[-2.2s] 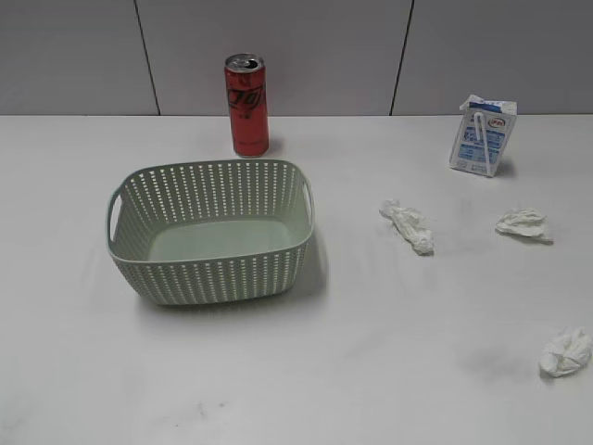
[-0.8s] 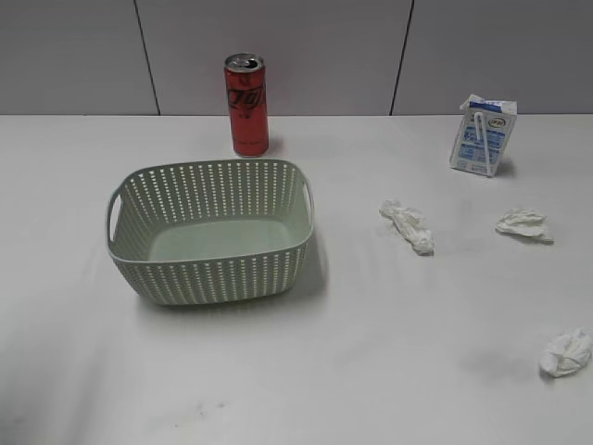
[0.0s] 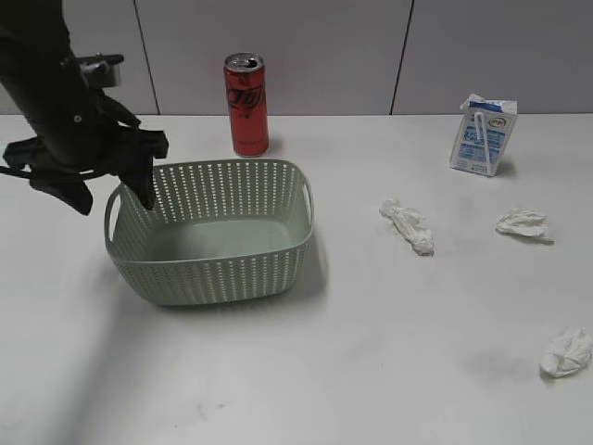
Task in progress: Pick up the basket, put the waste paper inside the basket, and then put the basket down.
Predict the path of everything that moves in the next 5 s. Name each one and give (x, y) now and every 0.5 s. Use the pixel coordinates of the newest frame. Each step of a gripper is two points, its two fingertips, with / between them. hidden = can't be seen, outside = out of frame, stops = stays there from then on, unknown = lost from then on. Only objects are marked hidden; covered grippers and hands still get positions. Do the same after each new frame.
green plastic basket: (211, 232) (211, 232) (212, 232) (215, 231) (218, 226) (213, 257) (210, 262) stops
crumpled white paper: (566, 353) (566, 353) (566, 353) (566, 353) (566, 353) (566, 353) (566, 353) (566, 353) (568, 361) (569, 367) (568, 366)
robot's left gripper: (93, 204)/(148, 205) (108, 231)/(156, 231) (124, 241)/(142, 241) (128, 237)/(128, 237) (137, 222)/(137, 222) (121, 256)/(121, 256) (112, 270)/(112, 270) (115, 268)/(115, 268) (115, 268)/(115, 268) (118, 265)/(118, 265) (119, 265)/(119, 265)
robot's right gripper: outside outside outside outside outside outside outside (549, 320)/outside (490, 354)/(545, 352) (485, 349)/(539, 347) (526, 212)/(586, 205)

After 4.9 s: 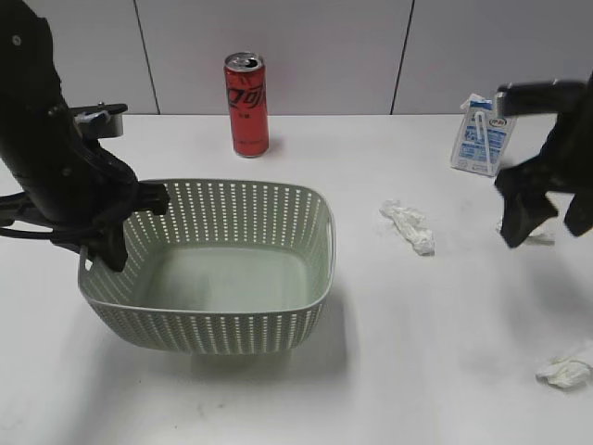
green plastic basket: (208, 265) (209, 265) (209, 265) (214, 263) (217, 260) (218, 257) stops
crumpled white paper: (568, 366) (568, 366) (568, 366) (568, 366) (568, 366) (568, 366) (562, 362) (473, 329) (334, 280) (293, 262) (304, 260)
robot's left gripper: (119, 265)/(119, 265) (121, 266)/(121, 266) (121, 266)/(121, 266) (126, 266)/(126, 266) (128, 264)/(128, 264) (130, 261)/(130, 261) (130, 259)/(130, 259) (130, 259)/(130, 259) (129, 259)/(129, 259) (129, 258)/(129, 258) (132, 254)/(132, 254)
robot's right gripper: (510, 242)/(568, 236) outside outside outside outside (546, 362)/outside (538, 367)/(564, 377) (398, 194)/(402, 194) (224, 193)/(242, 188) (358, 141)/(410, 125) (522, 179)/(575, 177)

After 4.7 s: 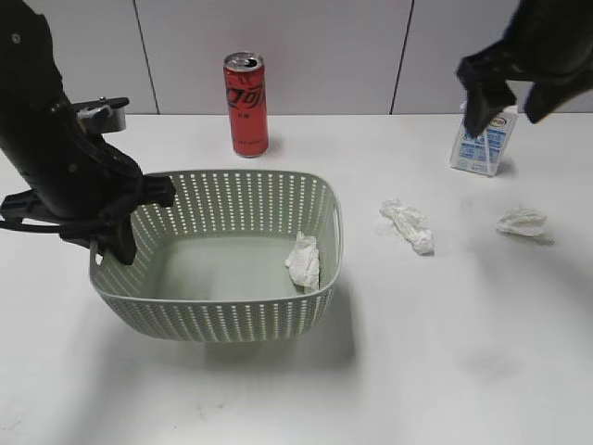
crumpled white paper: (524, 224) (524, 224) (523, 225) (397, 195) (271, 164) (255, 215) (242, 248) (228, 281) (228, 283) (225, 285) (220, 290)
long twisted white paper: (408, 226) (408, 226) (408, 226) (408, 226) (408, 226) (408, 227) (409, 227) (410, 228) (395, 175) (305, 209) (245, 264)
robot's right gripper: (471, 133)/(525, 124) (504, 203)/(553, 202) (506, 234)/(533, 233) (472, 184)/(472, 184) (268, 162)/(271, 161) (284, 158)/(334, 137) (398, 195)/(440, 184) (394, 237)/(421, 229) (401, 194)/(401, 194) (243, 117)/(245, 117) (214, 194)/(266, 169)

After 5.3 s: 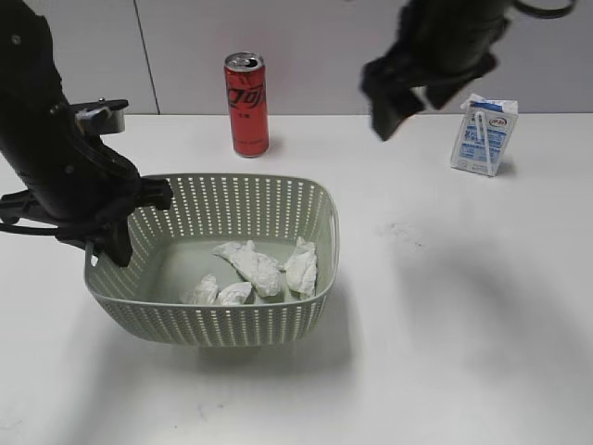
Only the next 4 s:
green plastic basket: (213, 259) (213, 259) (220, 244) (243, 233) (249, 229) stops
crumpled white paper: (301, 268) (301, 268) (307, 252) (317, 241) stops
crumpled white paper: (217, 293) (217, 293) (224, 279) (246, 264) (250, 257) stops
long twisted white paper: (250, 266) (250, 266) (257, 251) (272, 240) stops
robot's left gripper: (124, 260)/(124, 260) (124, 260)/(124, 260) (134, 246)/(134, 246) (167, 239)/(167, 239) (175, 225)/(176, 225) (135, 183)/(190, 185) outside outside outside
robot's right gripper: (389, 133)/(439, 110) (567, 122)/outside outside outside stops

